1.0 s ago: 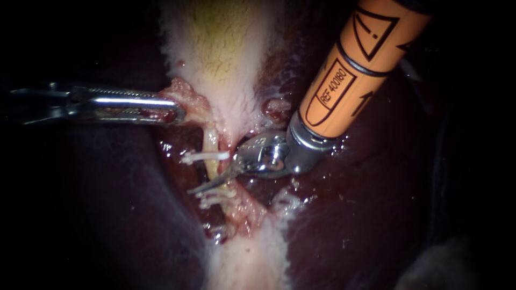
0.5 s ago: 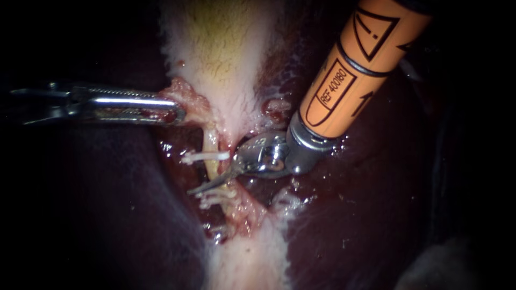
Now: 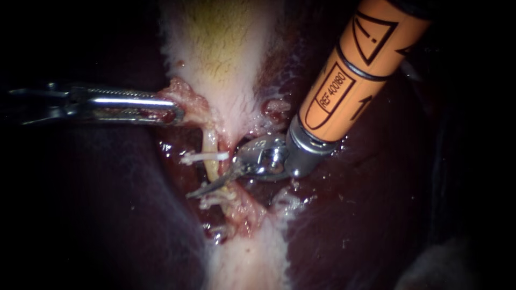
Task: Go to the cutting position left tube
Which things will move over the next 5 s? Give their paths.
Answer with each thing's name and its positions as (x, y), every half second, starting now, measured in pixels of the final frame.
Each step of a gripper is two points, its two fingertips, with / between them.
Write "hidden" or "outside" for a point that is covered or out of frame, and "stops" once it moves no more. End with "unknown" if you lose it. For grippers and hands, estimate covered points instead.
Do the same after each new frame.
yellowish tube with white clips: (214, 172) (226, 171) (225, 169) (225, 169) (225, 169) (225, 169) (224, 169) (222, 168) (216, 169) (210, 169) (205, 170)
red tube: (231, 172) (244, 171) (252, 170) (252, 170) (252, 170) (251, 170) (250, 170) stops
left gripper: (183, 110)/(182, 118) (181, 109)/(181, 116) (180, 107)/(179, 114) (180, 107)/(179, 114) (179, 107)/(178, 114) (180, 106)/(179, 114) (180, 106)/(179, 114) (180, 106)/(179, 113) (178, 104)/(178, 111) stops
right gripper: (186, 197)/(197, 165) (205, 197)/(216, 164) (245, 195)/(241, 159) (277, 188)/(272, 150) (282, 192)/(277, 152) (246, 194)/(243, 154) (232, 195)/(230, 157) (217, 191)/(217, 154) (199, 193)/(202, 157) (182, 195)/(187, 160) (170, 198)/(175, 162)

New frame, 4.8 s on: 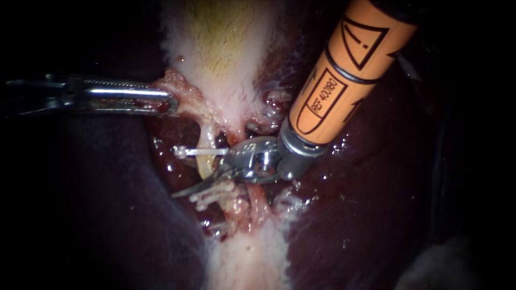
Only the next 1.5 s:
right gripper: (172, 196)/(178, 161) (167, 200)/(170, 164) (161, 205)/(162, 167) (157, 209)/(156, 170)

